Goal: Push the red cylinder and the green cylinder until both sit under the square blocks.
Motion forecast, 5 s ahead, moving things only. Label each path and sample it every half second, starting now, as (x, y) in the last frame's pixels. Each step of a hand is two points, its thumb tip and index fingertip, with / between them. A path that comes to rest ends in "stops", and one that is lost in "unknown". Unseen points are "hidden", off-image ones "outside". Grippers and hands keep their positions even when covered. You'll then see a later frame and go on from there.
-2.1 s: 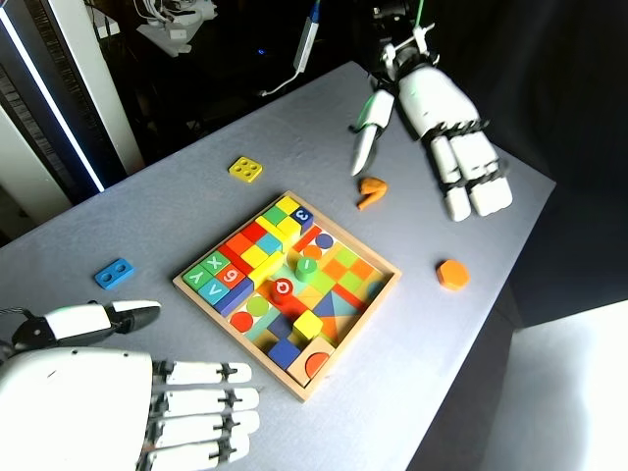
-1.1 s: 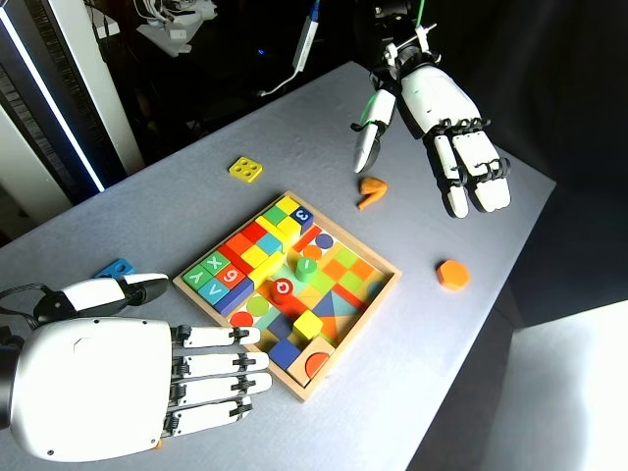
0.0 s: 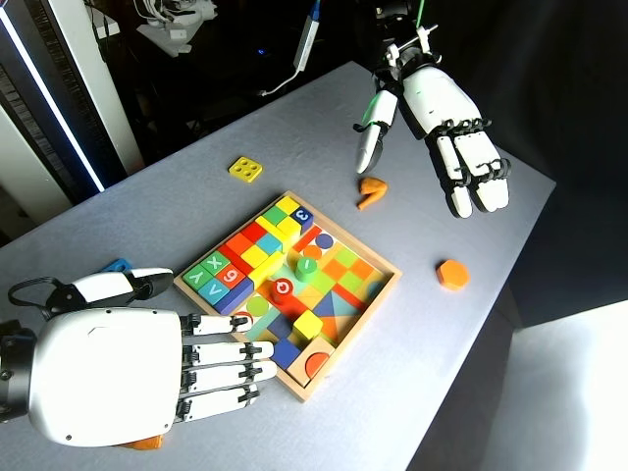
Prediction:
left robot hand: (174, 276)/(251, 322) (188, 270)/(262, 310) (203, 264)/(272, 297) (218, 259)/(284, 287) (229, 256)/(292, 283) (231, 258)/(293, 285) (227, 262)/(289, 288) (231, 258)/(293, 284) (233, 253)/(293, 279) (233, 250)/(293, 274) (231, 249)/(291, 272)

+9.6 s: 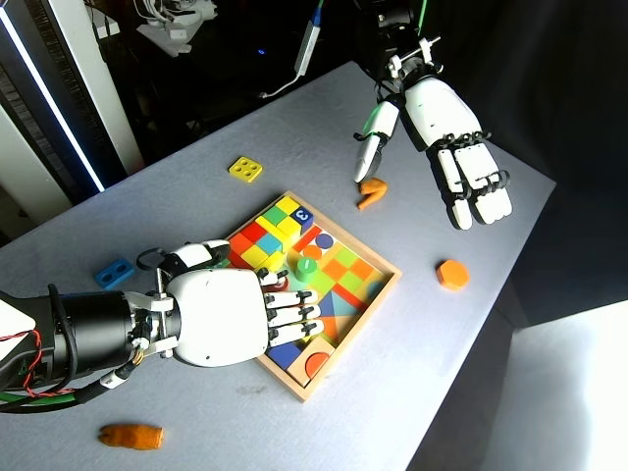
red cylinder: (277, 287) (262, 296) (246, 306) (245, 307) (242, 310) (241, 314) (239, 318) (239, 318) (239, 318) (239, 318) hidden
left robot hand: (230, 247)/(286, 278) (219, 255)/(272, 287) (206, 265)/(257, 298) (204, 264)/(255, 299) (201, 269)/(251, 302) (196, 270)/(247, 306) (192, 271)/(245, 308) (194, 269)/(247, 305) (196, 267)/(249, 303) (200, 262)/(253, 296) (215, 241)/(270, 272)

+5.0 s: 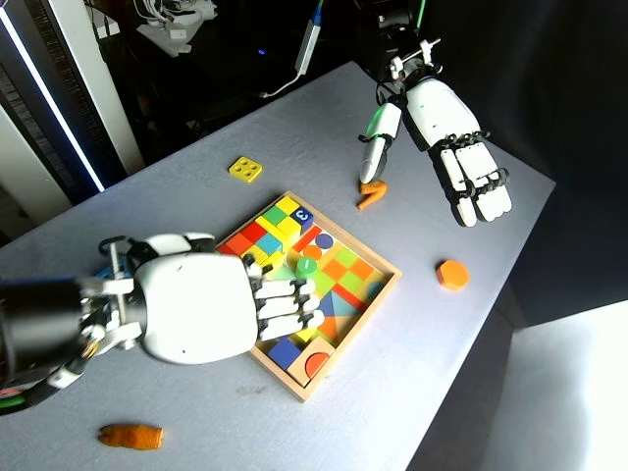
left robot hand: (215, 241)/(270, 272) (234, 217)/(289, 244) (245, 219)/(299, 244) (255, 222)/(309, 245) (262, 224)/(315, 248) (263, 223)/(314, 247) (265, 223)/(316, 246) (266, 218)/(316, 240) stops
right robot hand: (363, 183)/(469, 226) (363, 184)/(470, 229) (365, 192)/(469, 236) (365, 200)/(467, 243) (363, 210)/(462, 249) (366, 208)/(467, 250) (369, 211)/(464, 254) (370, 214)/(463, 256) (369, 216)/(462, 258) stops

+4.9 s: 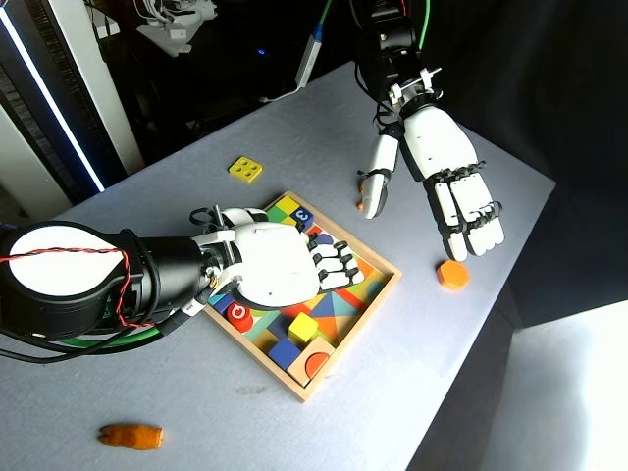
left robot hand: (266, 215)/(315, 238) (266, 216)/(316, 240) (267, 218)/(316, 241) (268, 222)/(316, 245) (270, 225)/(319, 246) (272, 228)/(322, 247) (273, 232)/(323, 252) (269, 236)/(318, 257) (267, 236)/(316, 258) (264, 235)/(312, 258) (256, 239)/(306, 260)
right robot hand: (369, 218)/(459, 260) (368, 220)/(458, 262) (368, 222)/(457, 264) (371, 223)/(455, 265) (386, 227)/(451, 266) (377, 229)/(451, 268) (381, 229)/(453, 269) (371, 227)/(449, 270) (360, 225)/(448, 270) stops

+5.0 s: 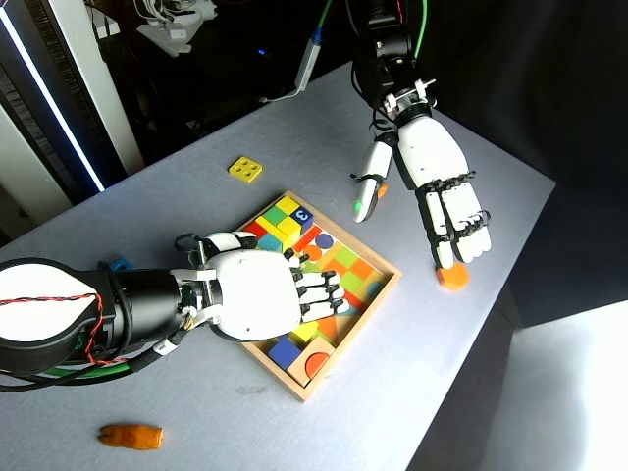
green cylinder: (293, 270) (285, 275) (276, 280) (270, 285) (265, 289) (262, 292) (260, 293) (260, 293) (259, 294) (256, 296) (254, 297)
left robot hand: (256, 239)/(306, 260) (247, 244)/(298, 266) (238, 249)/(289, 273) (231, 254)/(282, 278) (224, 259)/(276, 283) (218, 260)/(270, 286) (213, 262)/(266, 287) (215, 260)/(266, 286) (216, 259)/(266, 286) (212, 261)/(262, 288) (209, 263)/(259, 289)

